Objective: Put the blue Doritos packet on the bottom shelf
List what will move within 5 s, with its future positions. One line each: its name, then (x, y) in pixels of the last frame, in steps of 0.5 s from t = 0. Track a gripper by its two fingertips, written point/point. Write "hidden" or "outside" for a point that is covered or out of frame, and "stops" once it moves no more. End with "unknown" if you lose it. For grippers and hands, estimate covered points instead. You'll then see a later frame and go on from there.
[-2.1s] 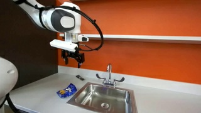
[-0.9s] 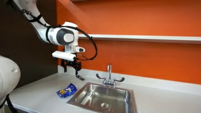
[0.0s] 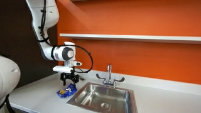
blue Doritos packet: (67, 91) (67, 91) (67, 91) (67, 91) (68, 91) (68, 90) (69, 87) (70, 81) (70, 71) (69, 58) (67, 43)
gripper: (75, 87)/(65, 85) (73, 90)/(63, 88) (71, 92)/(61, 90) (70, 93)/(61, 91) (67, 93)/(63, 92) (65, 93)/(65, 93) (67, 91)/(66, 91) (68, 84)/(68, 83) (68, 75)/(67, 74) (66, 61)/(66, 60) (65, 47)/(64, 47)

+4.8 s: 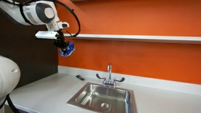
blue Doritos packet: (67, 49) (67, 35) (70, 27) (73, 21) (77, 23) (81, 26) (85, 30) (88, 32) stops
gripper: (65, 52)/(65, 52) (65, 37)/(65, 37) (67, 26)/(67, 26) (72, 24)/(72, 24) (77, 26)/(76, 26) (81, 30)/(81, 30) (85, 32)/(85, 32) (89, 32)/(85, 33) (91, 31)/(84, 32) (89, 28)/(82, 29) (86, 23)/(78, 25)

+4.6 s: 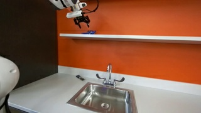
gripper: (89, 27)/(81, 28) (84, 23)/(76, 25) (75, 24)/(67, 26) (73, 39)/(63, 41) (71, 57)/(62, 57) (70, 70)/(60, 69) (70, 76)/(61, 74) stops

